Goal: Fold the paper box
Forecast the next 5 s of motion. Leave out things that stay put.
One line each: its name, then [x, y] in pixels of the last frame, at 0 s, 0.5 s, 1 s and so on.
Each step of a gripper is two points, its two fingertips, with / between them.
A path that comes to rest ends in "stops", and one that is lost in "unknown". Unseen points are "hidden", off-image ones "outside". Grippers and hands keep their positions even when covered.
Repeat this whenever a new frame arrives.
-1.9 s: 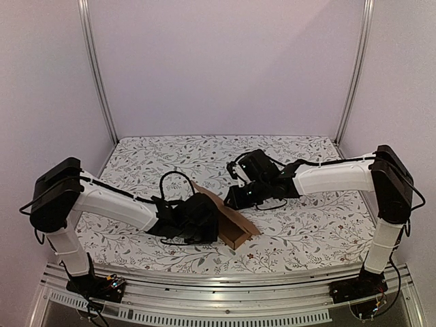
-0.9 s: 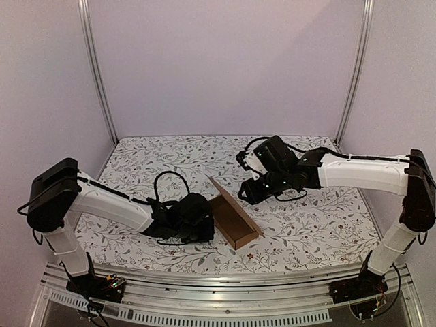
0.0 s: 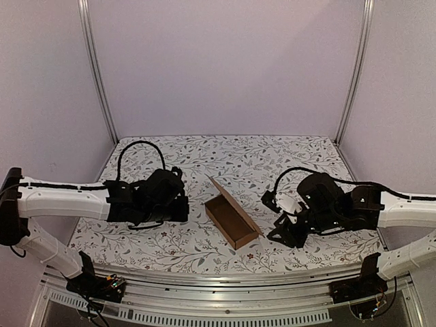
brown cardboard box: [232, 218] [232, 218] [232, 218] [231, 219] [225, 220] [219, 220] [214, 220] [212, 222] [214, 232] [215, 237] [215, 238]
robot's left gripper: [185, 207]/[187, 207] [177, 202]/[179, 202] [176, 202]/[178, 202] [175, 201]/[178, 201] [175, 201]/[177, 201] [163, 197]/[167, 197] [158, 199]/[162, 199] [163, 207]/[176, 212] [165, 206]/[177, 215] [174, 213]/[182, 222] [173, 214]/[178, 219]
robot's right gripper: [268, 239]/[274, 227] [256, 235]/[263, 223] [254, 238]/[259, 228] [253, 234]/[257, 228] [255, 230]/[256, 229] [251, 226]/[251, 226] [249, 212]/[249, 212] [250, 216]/[250, 216] [256, 225]/[256, 225] [258, 228]/[258, 228] [257, 230]/[257, 229]

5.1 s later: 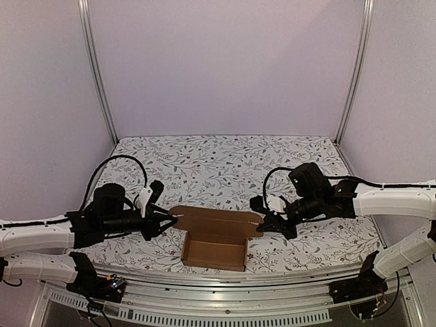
brown cardboard box: [215, 238] [215, 236] [214, 231] [210, 224] [209, 213] [214, 210] [216, 210] [219, 213] [223, 216] [227, 217] [232, 217]
robot's left gripper: [172, 215]/[177, 220] [175, 218]/[177, 221] [176, 218]/[177, 218] [177, 208]/[177, 208] [180, 207]/[180, 207] [186, 210]/[187, 210] [189, 209]/[190, 209] [193, 212]/[193, 212] [198, 222]/[198, 222] [201, 225]/[202, 225] [207, 224]/[207, 225]
robot's right gripper: [257, 230]/[257, 230] [257, 228]/[257, 228] [254, 224]/[254, 224] [244, 220]/[245, 220] [241, 207]/[241, 207] [239, 200]/[239, 200] [239, 200]/[239, 200] [241, 202]/[241, 202] [244, 208]/[244, 208] [243, 213]/[249, 211] [248, 212]/[259, 208]

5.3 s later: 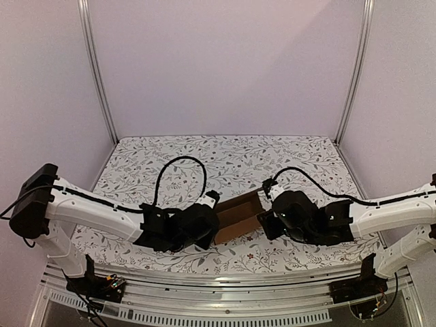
brown cardboard box: [235, 217] [239, 219] [240, 219] [238, 219] [237, 219] [235, 218] [233, 215] [232, 216] [238, 221] [244, 223] [244, 223]
robot's left gripper: [209, 225]/[209, 225] [217, 227]/[218, 228] [219, 230]/[219, 230] [217, 228]/[222, 231] [207, 224]/[221, 233] [205, 222]/[221, 234] [206, 229]/[226, 245] [204, 228]/[228, 248] [218, 225]/[242, 251] [225, 215]/[252, 242] [219, 212]/[238, 226]
robot's right gripper: [257, 217]/[268, 213] [264, 196]/[272, 192] [245, 183]/[246, 183] [238, 195]/[239, 195] [234, 196]/[234, 196] [234, 197]/[234, 197] [233, 202]/[234, 202] [231, 203]/[232, 203] [235, 205]/[235, 205] [239, 204]/[239, 204] [245, 191]/[246, 191]

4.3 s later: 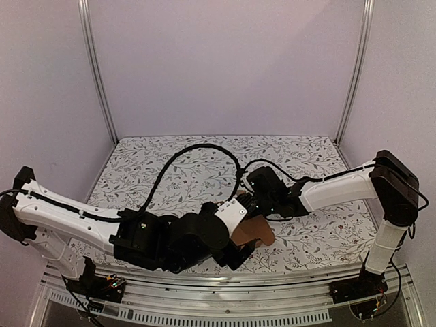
brown cardboard box: [244, 223] [244, 223] [244, 223] [244, 223] [244, 223] [245, 224] [246, 225] [246, 225] [251, 222] [253, 221] [254, 219]
robot's left gripper: [228, 212]/[256, 240] [223, 214]/[248, 237] [216, 210]/[219, 211] [215, 222]/[216, 222] [225, 213]/[226, 213] [230, 205]/[231, 205] [217, 198]/[217, 198] [200, 222]/[200, 222] [219, 231]/[219, 231] [224, 218]/[225, 218] [221, 210]/[221, 209]
robot's right gripper: [239, 205]/[239, 204] [241, 201]/[241, 200] [258, 192]/[258, 192] [269, 210]/[269, 210] [268, 227]/[268, 227] [262, 240]/[262, 240] [275, 224]/[276, 224] [256, 196]/[256, 196] [254, 210]/[254, 210] [259, 220]/[259, 220] [260, 218]/[260, 218]

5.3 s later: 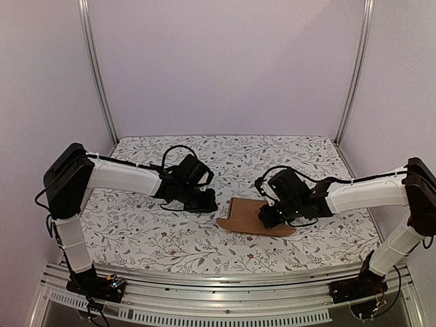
brown cardboard box: [255, 217] [255, 218] [256, 219] [255, 221] [251, 223] [247, 223] [242, 224] [239, 224] stops
robot's left gripper: [214, 208]/[216, 208] [221, 204]/[232, 203] [229, 207]/[234, 206] [231, 205]/[232, 205] [229, 206]/[229, 206] [221, 205]/[222, 205] [215, 211]/[216, 211] [211, 211]/[213, 210] [203, 214]/[213, 212] [193, 215]/[214, 208] [196, 219]/[215, 210]
robot's right gripper: [260, 216]/[261, 216] [261, 216]/[262, 216] [262, 216]/[262, 216] [269, 204]/[276, 201] [284, 209]/[287, 208] [276, 216]/[285, 216] [265, 217]/[273, 219] [264, 216]/[268, 218] stops

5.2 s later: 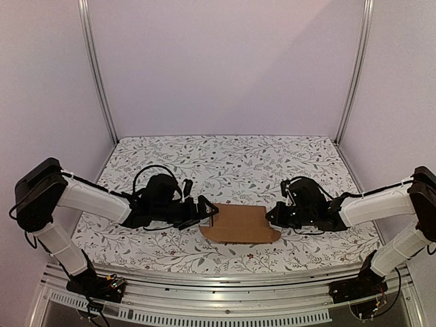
brown cardboard box: [240, 224] [242, 224] [244, 223] [242, 220] [234, 217] [217, 211] [198, 207] [192, 218] [189, 221] [186, 224] [183, 227]
robot's left gripper: [200, 219]/[218, 210] [212, 222]/[225, 211] [222, 219]/[228, 209] [223, 217]/[227, 208] [212, 215]/[216, 205] [198, 212]/[199, 200] [178, 202]/[175, 190] [173, 209]/[170, 197] [169, 210]/[163, 198] [167, 213]/[161, 202] [167, 214]/[162, 204]
robot's right gripper: [268, 216]/[268, 216] [270, 216]/[270, 216] [272, 217]/[272, 217] [272, 217]/[275, 218] [265, 203]/[278, 200] [255, 205]/[268, 184] [251, 235]/[255, 193] [243, 239]/[245, 205] [232, 244]/[229, 220] [221, 241]/[218, 219] [219, 238]/[216, 224]

